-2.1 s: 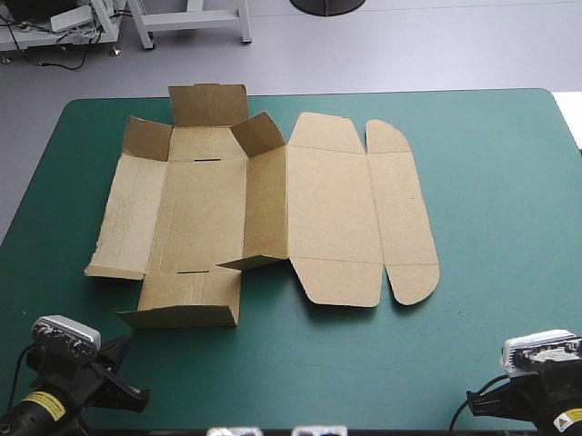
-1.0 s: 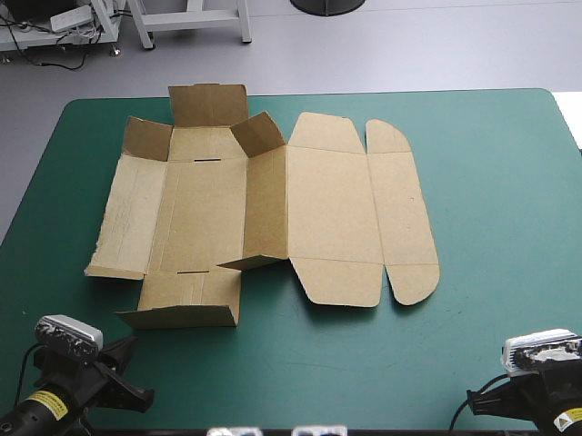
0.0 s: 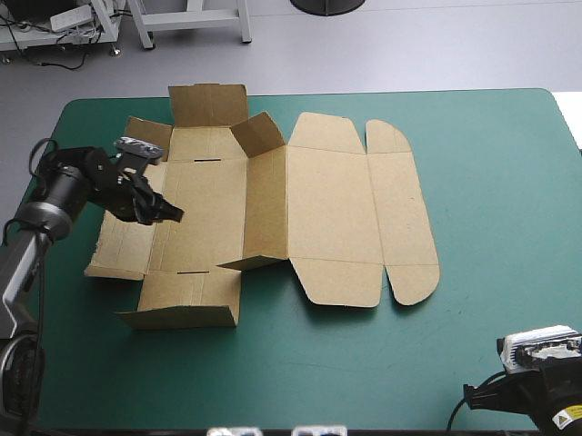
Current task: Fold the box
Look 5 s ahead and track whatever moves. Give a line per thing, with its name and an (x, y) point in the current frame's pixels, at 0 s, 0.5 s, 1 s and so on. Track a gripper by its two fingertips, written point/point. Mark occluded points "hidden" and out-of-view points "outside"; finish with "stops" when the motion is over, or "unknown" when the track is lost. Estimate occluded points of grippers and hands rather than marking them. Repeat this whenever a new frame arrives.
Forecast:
brown cardboard box: (265, 210) (265, 210) (265, 210) (265, 210) (269, 209) (278, 208) (282, 207) (290, 200) (309, 166) (328, 148) (346, 194)
left gripper: (157, 205)/(153, 199) (112, 209)/(104, 206) (112, 219)/(97, 227) (125, 218)/(107, 229) (145, 216)/(127, 229) (165, 224)/(148, 235) (162, 236)/(152, 243) (165, 228)/(161, 231) (188, 171)/(184, 174) (209, 126)/(205, 128) (224, 131)/(221, 130)
right gripper: (498, 343)/(504, 340) (498, 344)/(503, 340) (497, 344)/(503, 341) (497, 344)/(503, 341) (497, 344)/(503, 341) (497, 344)/(503, 341) (494, 347)/(500, 341) (487, 353)/(496, 340) (481, 365)/(499, 328) (477, 369)/(502, 311) (483, 338)/(510, 277)

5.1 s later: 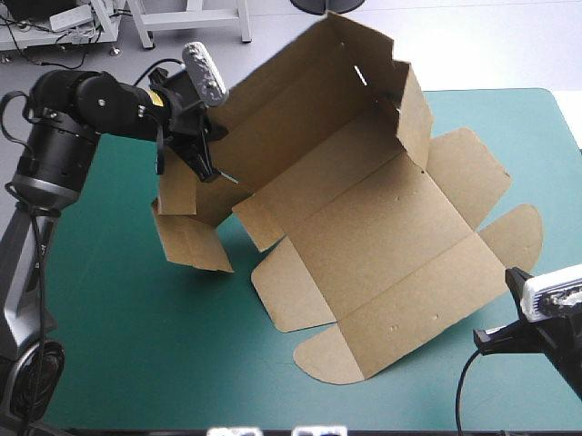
brown cardboard box: (349, 203) (303, 324) (301, 325) (302, 323) (301, 318) (301, 313) stops
left gripper: (227, 132)/(225, 130) (241, 223)/(241, 217) (249, 226)/(249, 220) (255, 224)/(255, 218) (251, 217)/(251, 212) (246, 211)/(246, 205) stops
right gripper: (485, 332)/(511, 271) (491, 300)/(518, 241) (490, 265)/(513, 216) (476, 232)/(488, 199) (466, 217)/(471, 190) (455, 202)/(454, 183) (432, 210)/(434, 195) (416, 222)/(420, 210) (408, 240)/(411, 228) (400, 258)/(403, 245) (391, 270)/(408, 248)

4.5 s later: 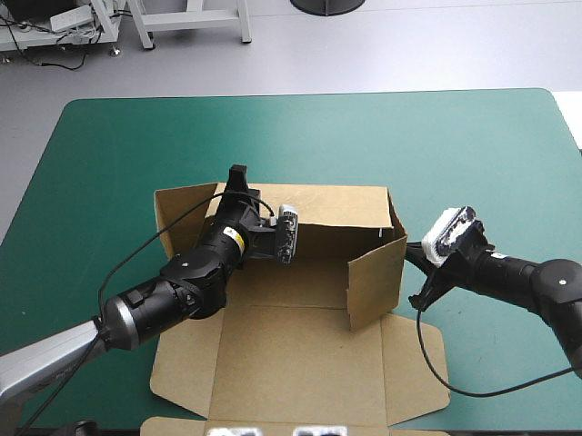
left gripper: (246, 212)/(246, 206) (246, 212)/(246, 206) (246, 212)/(246, 206) (247, 212)/(247, 206) (248, 212)/(248, 206) (251, 212)/(251, 206) (250, 212)/(250, 207) (248, 214)/(248, 207) (243, 223)/(243, 206) (241, 246)/(243, 217) (259, 278)/(261, 248)
right gripper: (400, 257)/(403, 245) (392, 269)/(407, 248) (383, 281)/(412, 251) (373, 272)/(406, 244) (363, 259)/(399, 235) (359, 246)/(392, 228) (367, 238)/(389, 227) (374, 233)/(385, 227) (371, 233)/(380, 227) (368, 235)/(376, 229) (365, 241)/(373, 235)

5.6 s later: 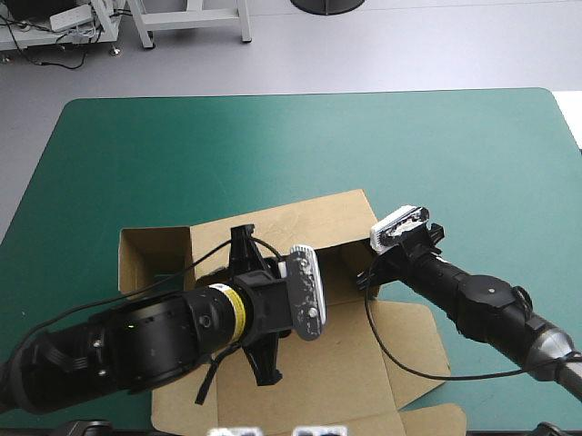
brown cardboard box: (290, 320) (292, 319) (310, 315) (339, 294) (313, 302) (335, 301) (345, 299) (350, 298) (354, 298) (352, 296) (350, 294)
left gripper: (265, 289)/(266, 258) (233, 218)/(214, 196) (137, 159)/(124, 146) (124, 151)/(113, 140) (127, 148)/(117, 139) (133, 147)/(128, 142) (137, 148)/(133, 144) (140, 149)/(137, 145) (143, 150)/(140, 146) stops
right gripper: (364, 241)/(372, 235) (365, 241)/(373, 235) (377, 231)/(385, 226) (397, 193)/(406, 189) (344, 196)/(350, 190) (394, 192)/(399, 188) (398, 190)/(404, 187) (389, 190)/(395, 188) (382, 192)/(389, 190) (380, 202)/(391, 199) (378, 212)/(393, 209)

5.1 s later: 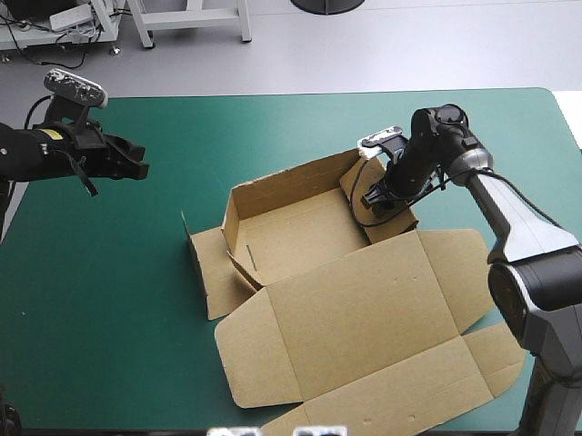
brown cardboard box: (350, 293) (345, 276) (350, 250) (373, 210) (359, 211) (367, 204) (379, 201) (372, 201) (353, 199) (334, 196) (315, 193)
left gripper: (145, 152)/(143, 148) (144, 148)/(141, 144) (139, 147)/(134, 142) (136, 163)/(120, 149) (173, 176)/(165, 166) (213, 169)/(211, 163) (237, 157)/(237, 153) (245, 147)/(243, 142) (243, 144)/(236, 142) (238, 146)/(223, 146) (233, 146)/(209, 149)
right gripper: (377, 214)/(394, 211) (382, 193)/(393, 190) (405, 162)/(412, 160) (462, 116)/(469, 114) (454, 114)/(460, 112) (451, 109)/(457, 107) (448, 105)/(455, 103) (435, 106)/(441, 104) (415, 108)/(421, 106) (394, 110)/(401, 109) (375, 113)/(381, 111)

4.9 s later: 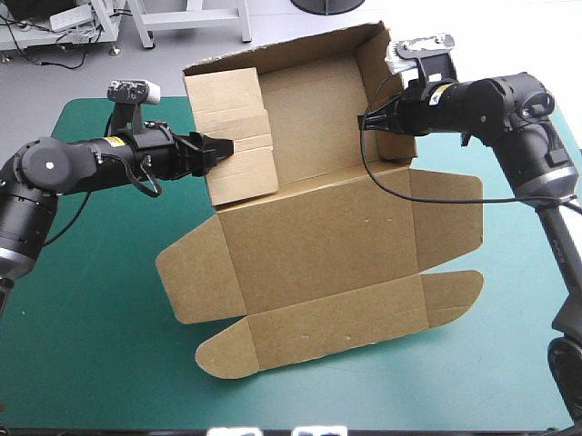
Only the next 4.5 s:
brown cardboard box: (318, 194) (302, 189) (287, 186) (290, 225) (293, 265) (291, 291) (286, 299) (288, 306) (292, 308) (293, 305)
left gripper: (234, 147)/(212, 150) (226, 137)/(196, 146) (204, 126)/(188, 134) (207, 159)/(195, 164) (210, 191)/(201, 194) (212, 212)/(204, 213) (214, 216)/(206, 217) (219, 222)/(211, 223) (230, 225)/(208, 224) (232, 222)/(202, 220)
right gripper: (377, 113)/(384, 111) (363, 113)/(370, 111) (355, 113)/(361, 111) (355, 145)/(361, 144) (355, 177)/(362, 176) (354, 200)/(361, 199) (354, 214)/(361, 213) (358, 225)/(365, 224) (349, 231)/(369, 226) (342, 235)/(373, 226)

